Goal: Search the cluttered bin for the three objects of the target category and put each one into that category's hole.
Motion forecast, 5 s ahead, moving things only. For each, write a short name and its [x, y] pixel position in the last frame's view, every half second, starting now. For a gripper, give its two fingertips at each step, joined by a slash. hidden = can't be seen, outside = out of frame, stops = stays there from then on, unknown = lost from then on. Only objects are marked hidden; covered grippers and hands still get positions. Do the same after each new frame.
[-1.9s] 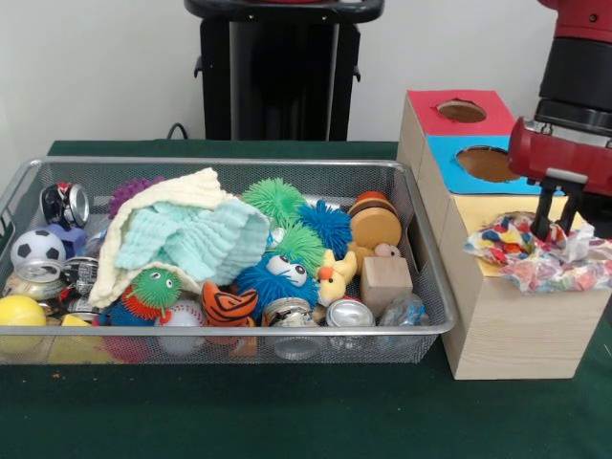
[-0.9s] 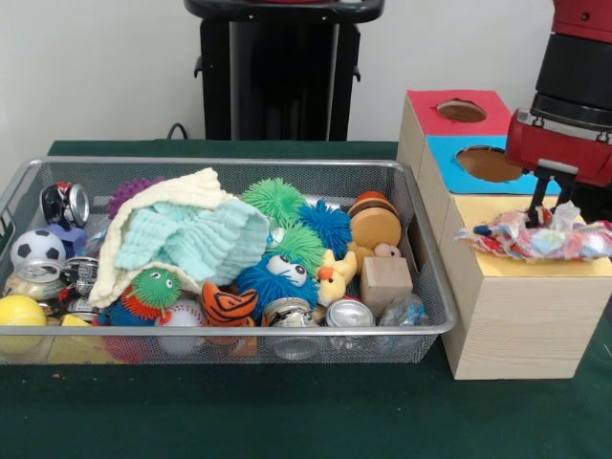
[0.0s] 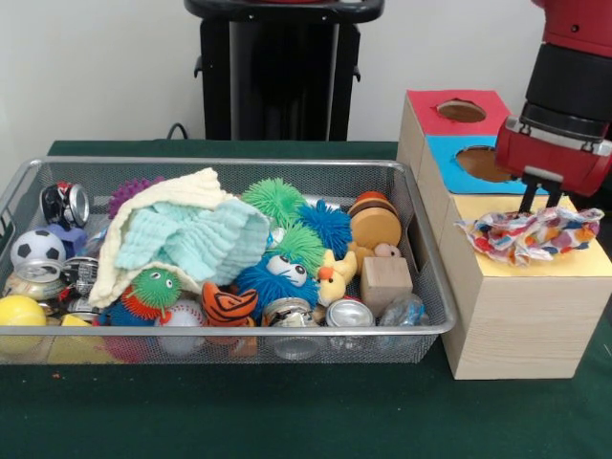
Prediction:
colorful crumpled tissue paper: [531, 235] [523, 236] stops
gripper: [520, 242]/[520, 242] [505, 270]/[505, 270] [503, 277]/[503, 277] [500, 288]/[500, 288] [506, 287]/[506, 287] [507, 280]/[507, 280] [516, 259]/[516, 259] [530, 263]/[501, 256] [531, 260]/[500, 252] [514, 224]/[514, 224] [504, 207]/[504, 207]

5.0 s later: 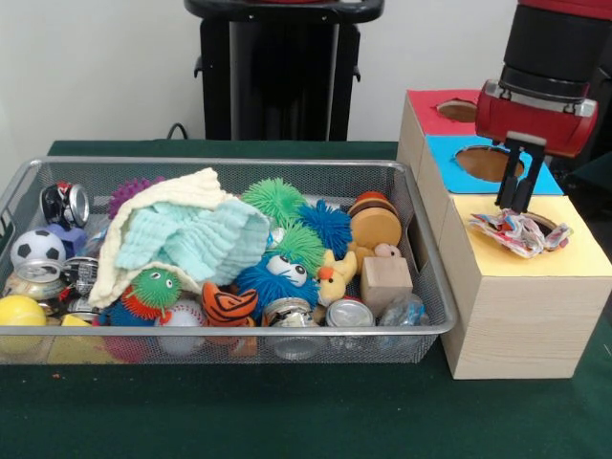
gripper: [504, 207]/[504, 207] [520, 166]/[520, 166] [539, 145]/[539, 145] [530, 149]/[530, 149] [536, 193]/[536, 193] [500, 245]/[500, 245] [471, 255]/[471, 255] [458, 256]/[458, 256] [467, 256]/[467, 256] [510, 250]/[510, 250] [518, 251]/[518, 251]

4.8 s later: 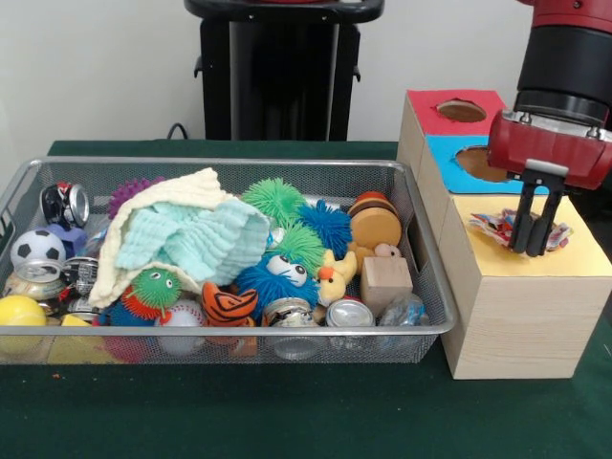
gripper: [520, 250]/[520, 250] [508, 256]/[508, 256] [507, 253]/[507, 253] [503, 245]/[503, 245] [506, 242]/[506, 242] [516, 236]/[516, 236] [528, 243]/[528, 243] [512, 267]/[512, 267] [516, 292]/[516, 292] stops

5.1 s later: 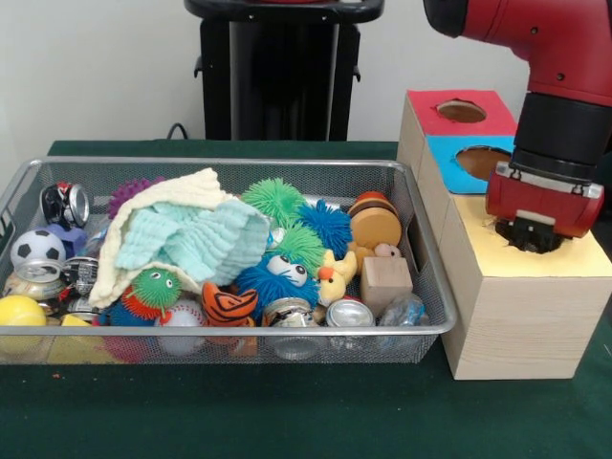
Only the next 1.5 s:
gripper: [513, 285]/[513, 285] [521, 228]/[521, 228] [575, 139]/[575, 139] [600, 41]/[600, 41]

